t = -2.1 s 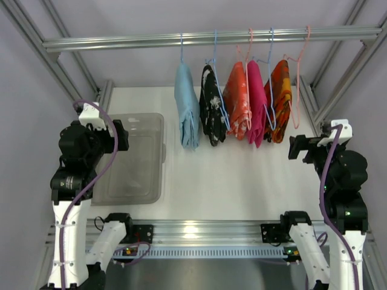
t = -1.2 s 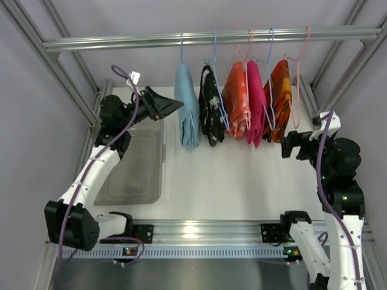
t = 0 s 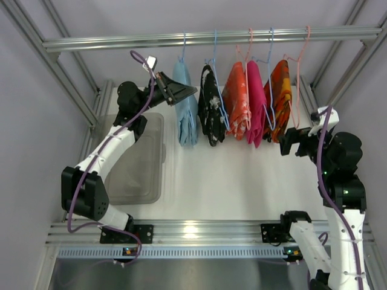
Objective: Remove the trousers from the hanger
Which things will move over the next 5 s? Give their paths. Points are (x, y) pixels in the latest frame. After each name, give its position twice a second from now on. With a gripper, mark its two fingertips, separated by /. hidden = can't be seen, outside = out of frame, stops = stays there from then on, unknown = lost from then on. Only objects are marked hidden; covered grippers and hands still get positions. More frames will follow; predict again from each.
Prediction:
light blue trousers: (186, 104) (188, 92) (184, 104) (177, 111) (181, 119) (176, 116) (174, 110) (176, 107) (178, 108) (185, 107) (188, 107)
light blue wire hanger: (187, 89) (189, 75) (183, 89) (174, 105) (175, 113) (175, 111) (174, 109) (177, 104) (180, 97) (182, 93) (183, 93)
robot's left gripper: (197, 88)/(197, 88) (198, 78)/(198, 78) (192, 95)/(192, 95) (182, 116)/(182, 116) (185, 123)/(185, 123) (185, 121)/(185, 121) (184, 118)/(184, 118) (151, 114)/(164, 126) (156, 147)/(172, 163) (169, 137)/(184, 154) (173, 127)/(190, 141)
robot's right gripper: (279, 134)/(305, 129) (275, 135)/(300, 127) (267, 121)/(286, 111) (214, 110)/(222, 98) (179, 104)/(183, 99) (163, 107)/(166, 105) (160, 102)/(160, 102) (165, 104)/(165, 104) (167, 92)/(168, 92) (171, 85)/(171, 85) (172, 84)/(172, 84)

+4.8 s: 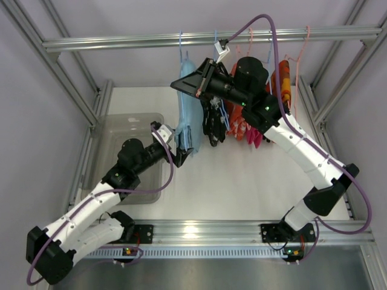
robot's left gripper: (177, 131)/(193, 148) (170, 125)/(184, 136) (171, 125)/(186, 139) (172, 125)/(188, 142) (170, 127)/(185, 140) (170, 125)/(188, 140) (170, 126)/(188, 140) (169, 127)/(188, 141) (168, 127)/(187, 141) (170, 127)/(188, 141) (172, 130)/(190, 144)

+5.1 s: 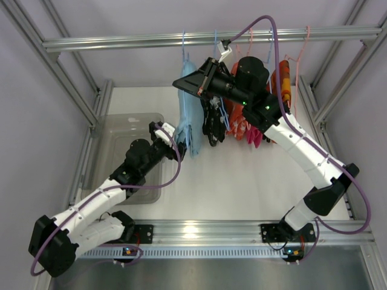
light blue trousers: (190, 108) (188, 108) (183, 110) (173, 110) (154, 93) (118, 95) (69, 117) (92, 136) (120, 153) (130, 165) (132, 162)
light blue wire hanger: (186, 93) (187, 96) (188, 98) (187, 99) (180, 104) (176, 107) (176, 108) (174, 102) (174, 100) (175, 99) (178, 99)
robot's left gripper: (171, 130)/(190, 143) (164, 121)/(183, 129) (172, 107)/(173, 107) (156, 72)/(157, 72) (129, 40)/(130, 41) outside (22, 59)/(24, 59) (72, 97)/(74, 97) (89, 118)/(90, 118) (112, 134)/(113, 134) (118, 137)/(123, 138)
robot's right gripper: (174, 83)/(174, 83) (174, 82)/(174, 83) (178, 100)/(178, 100) (180, 103)/(180, 103) (176, 111)/(176, 111) (177, 122)/(178, 122) (177, 119)/(177, 119) (175, 113)/(175, 112) (175, 113)/(175, 113) (177, 111)/(177, 111) (179, 110)/(179, 110)

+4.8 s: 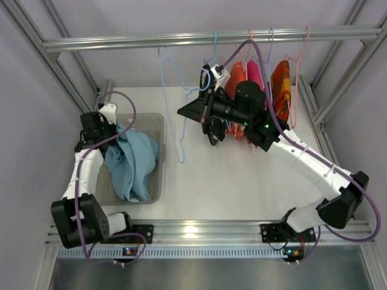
light blue wire hanger: (177, 98) (181, 100) (177, 113) (173, 117) (172, 116) (169, 115) (170, 104) (175, 79) (177, 72) (183, 79) (184, 82)
black and white patterned trousers: (212, 108) (212, 108) (211, 103) (209, 91) (210, 100) (211, 105) stops
light blue wire hanger: (217, 86) (217, 86) (217, 85) (215, 78) (216, 82) (217, 86) stops
robot's left gripper: (114, 135)/(115, 136) (108, 128)/(128, 133) (122, 124)/(141, 136) (154, 133)/(169, 146) (163, 134)/(168, 137) (159, 134)/(159, 134) (160, 131)/(160, 131) (171, 101)/(171, 101) (176, 91)/(176, 91) (162, 91)/(184, 92) (130, 89)/(156, 98)
robot's right gripper: (178, 111)/(179, 111) (182, 109)/(182, 109) (175, 119)/(175, 119) (167, 121)/(167, 121) (166, 120)/(167, 120) (157, 111)/(175, 120) (175, 115)/(192, 114) (205, 115)/(223, 98) (218, 104)/(241, 91) (224, 102)/(245, 94) (215, 93)/(229, 86)

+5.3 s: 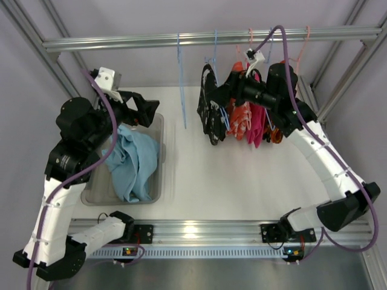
black and white patterned trousers: (211, 107) (211, 107) (209, 106) (207, 105) (209, 103) (217, 100) (225, 102) (225, 103) (225, 103) (224, 99) (225, 98)
light blue wire hanger: (217, 86) (217, 86) (216, 86) (216, 85) (220, 83) (231, 83) (240, 86) stops
robot's left gripper: (132, 93)/(158, 101) (136, 94)/(161, 102) (137, 96)/(162, 104) (139, 97)/(163, 104) (142, 101)/(165, 108) (153, 109)/(173, 122) (192, 114)/(209, 135) (208, 109)/(230, 126) (211, 103)/(234, 119) (208, 97)/(229, 111) (217, 95)/(235, 112)
robot's right gripper: (207, 95)/(219, 91) (205, 87)/(210, 87) (202, 88)/(203, 89) (204, 88)/(204, 88) (207, 84)/(207, 84) (218, 88)/(218, 88) (225, 87)/(225, 87) stops

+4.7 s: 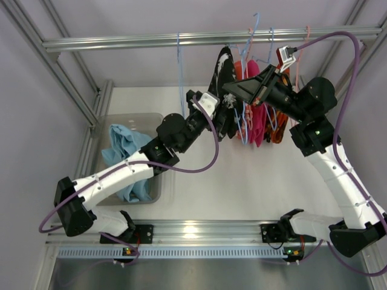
black and white patterned trousers: (223, 95) (227, 99) (227, 94) (223, 94) (220, 97) (207, 81) (177, 60) (95, 94) (83, 141) (110, 160) (123, 162)
light blue wire hanger: (241, 84) (241, 84) (242, 84) (244, 91) (244, 96) (244, 99) (244, 103) (244, 108) (241, 110) (238, 110) (233, 110)
robot's left gripper: (210, 94)/(229, 107) (219, 96)/(238, 114) (222, 95)/(233, 104) (222, 98)/(224, 99) (216, 85)/(219, 87) (208, 66)/(210, 68) (159, 19)/(163, 21) (52, 56)/(57, 57) (58, 133)/(62, 134) (133, 156)/(135, 158) (125, 124)/(147, 134)
robot's right gripper: (224, 85)/(224, 85) (224, 85)/(224, 85) (225, 85)/(225, 85) (229, 91)/(229, 91) (229, 99)/(229, 99) (228, 103)/(229, 103) (233, 109)/(233, 109) (234, 116)/(234, 116) (230, 117)/(230, 117) (227, 115)/(227, 115) (222, 118)/(222, 118)

